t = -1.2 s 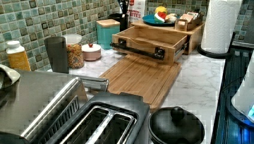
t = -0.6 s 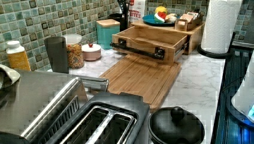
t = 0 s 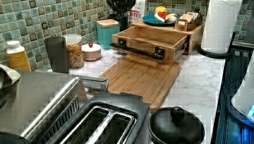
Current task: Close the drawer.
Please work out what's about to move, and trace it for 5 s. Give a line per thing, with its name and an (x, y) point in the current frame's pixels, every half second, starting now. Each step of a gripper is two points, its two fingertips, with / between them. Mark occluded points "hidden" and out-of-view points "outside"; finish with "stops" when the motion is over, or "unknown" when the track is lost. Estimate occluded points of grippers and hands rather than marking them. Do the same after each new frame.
wooden drawer with black handle: (150, 43) (150, 43) (150, 43) (150, 43) (150, 43) (151, 43) (154, 41) (161, 37) (166, 34) stops
black robot gripper: (122, 28)/(124, 27) (123, 45)/(125, 44) (125, 55)/(127, 53) (124, 56)/(127, 55) (124, 57)/(127, 56) (131, 58)/(133, 57) (136, 55)/(139, 55) (145, 49)/(147, 49) (151, 44)/(153, 44) stops

